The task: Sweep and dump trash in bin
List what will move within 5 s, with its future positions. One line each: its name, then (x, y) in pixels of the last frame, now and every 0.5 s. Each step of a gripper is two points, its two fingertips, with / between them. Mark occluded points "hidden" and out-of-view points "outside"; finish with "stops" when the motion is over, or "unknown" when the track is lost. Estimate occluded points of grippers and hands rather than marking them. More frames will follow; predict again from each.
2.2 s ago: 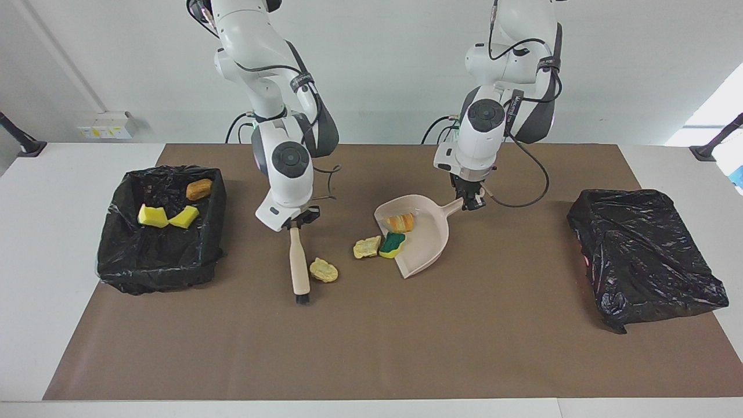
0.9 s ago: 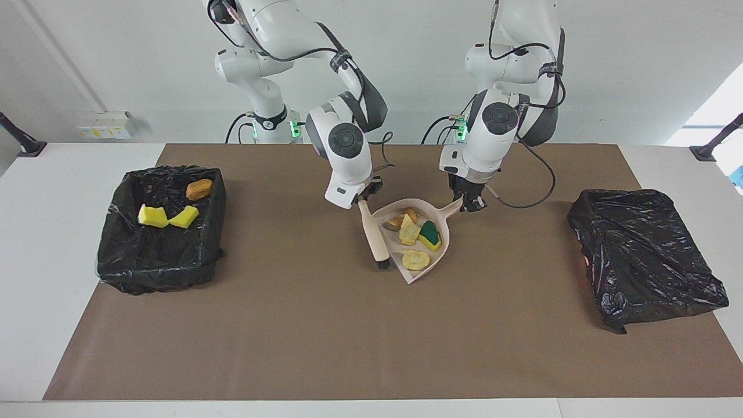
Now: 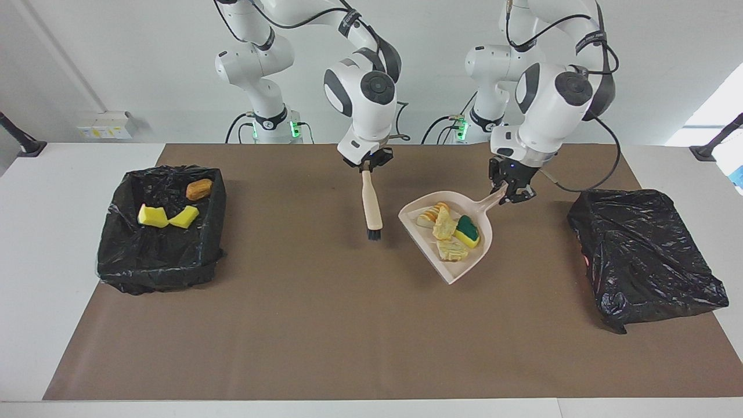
beige hand brush: (370, 202) (397, 183) (401, 176) stops
pale pink dustpan: (450, 233) (511, 209) (593, 194) (653, 210) (689, 235) (703, 230) (715, 221) (704, 231) (665, 253) (603, 266) (528, 274)
green and yellow sponge: (467, 231) (526, 212) (608, 200) (670, 215) (707, 237) (712, 235) (714, 230) (673, 254) (553, 287) (494, 298) (492, 298)
small orange croissant: (433, 215) (492, 190) (572, 176) (631, 191) (666, 213) (664, 220) (655, 229) hidden hidden hidden (651, 232)
pale yellow bread chunk: (445, 224) (504, 200) (584, 184) (642, 200) (669, 225) (654, 233) (633, 238) (626, 240) hidden hidden (626, 240)
oval yellow bread piece: (452, 248) (508, 228) (586, 209) (646, 226) (679, 252) (674, 254) (663, 252) hidden hidden hidden (659, 252)
robot's left gripper: (493, 196)/(500, 204) (564, 178)/(571, 187) (657, 163)/(664, 172) (725, 187)/(733, 196) outside outside outside outside (707, 192)/(725, 198) (628, 201)/(644, 206) (531, 212)/(544, 214)
robot's right gripper: (360, 172)/(368, 172) (389, 154)/(397, 154) (394, 152)/(403, 152) (375, 150)/(404, 150) (331, 158)/(363, 154) (266, 175)/(303, 168) (214, 183)/(255, 178) (149, 177)/(192, 180) (162, 159)/(203, 161) stops

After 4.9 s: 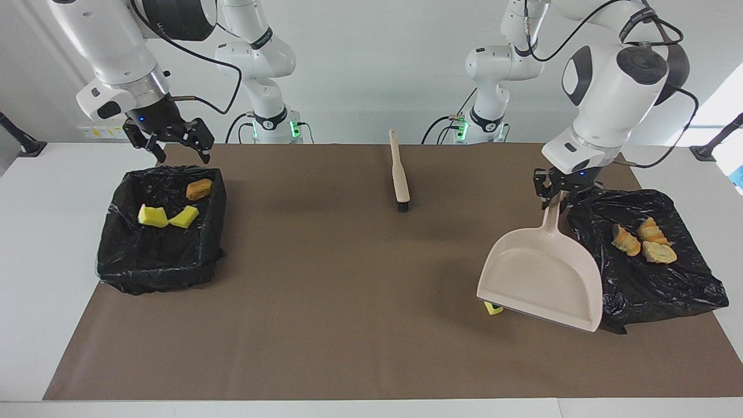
pale pink dustpan: (542, 272) (461, 287) (422, 288) (410, 282) (404, 279) stops
green and yellow sponge: (492, 298) hidden (492, 298) (492, 298) (492, 298) (492, 298) (492, 298) (492, 298) (493, 298) (528, 284) (567, 269)
robot's left gripper: (546, 208)/(560, 211) (454, 230)/(465, 231) (417, 237)/(428, 238) (403, 232)/(413, 233) (398, 230)/(421, 232) (452, 246)/(484, 244) (492, 265)/(525, 263) (488, 295)/(519, 292) (486, 301)/(513, 299) (497, 295)/(501, 295) (559, 271)/(562, 271)

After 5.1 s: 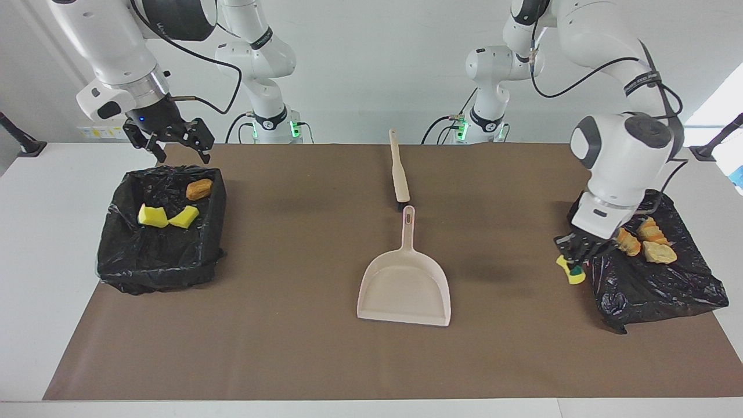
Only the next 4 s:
green and yellow sponge: (571, 267) (633, 257) (628, 262) stops
robot's left gripper: (573, 268)/(576, 268) (664, 247)/(667, 247) (638, 260)/(657, 260) (637, 252)/(677, 252) (614, 197)/(655, 200) (587, 161)/(626, 164) (586, 147)/(625, 150) (578, 148)/(616, 147) (581, 134)/(619, 134)

